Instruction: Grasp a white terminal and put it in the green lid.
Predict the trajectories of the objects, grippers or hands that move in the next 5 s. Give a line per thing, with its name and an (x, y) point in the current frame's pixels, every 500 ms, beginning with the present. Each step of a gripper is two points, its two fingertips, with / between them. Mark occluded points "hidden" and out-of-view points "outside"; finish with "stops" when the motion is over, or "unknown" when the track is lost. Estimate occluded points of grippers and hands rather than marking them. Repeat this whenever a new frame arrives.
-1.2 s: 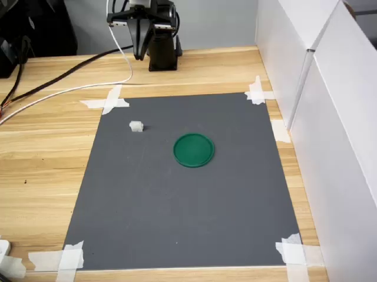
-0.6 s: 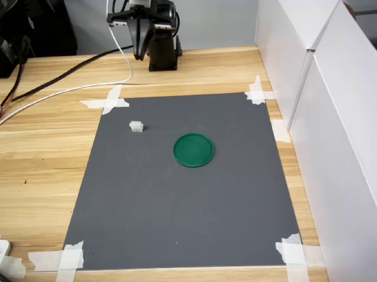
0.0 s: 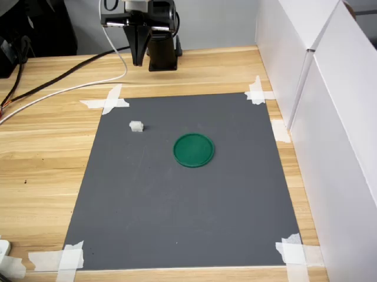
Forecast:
white terminal: (136, 126) (136, 126) (136, 126) (136, 126) (136, 126) (136, 126) (136, 126) (137, 127) (138, 128) (133, 123) (172, 116)
gripper: (137, 69)/(137, 69) (138, 81)/(138, 81) (147, 88)/(147, 88) (141, 95)/(120, 107) (148, 84)/(119, 100) (148, 98)/(122, 113) (148, 110)/(122, 125) (149, 117)/(124, 132) (140, 123)/(134, 127) (133, 120)/(128, 123) (172, 108)/(169, 111)

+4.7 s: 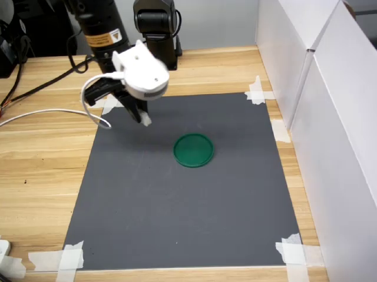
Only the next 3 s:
white terminal: (144, 118) (191, 115) (192, 136) (192, 144) (191, 147) stops
gripper: (142, 115)/(137, 118) (184, 113)/(181, 117) (186, 132)/(183, 136) (191, 134)/(181, 150) (194, 115)/(177, 127) (144, 37)/(144, 37) (115, 37)/(115, 37)

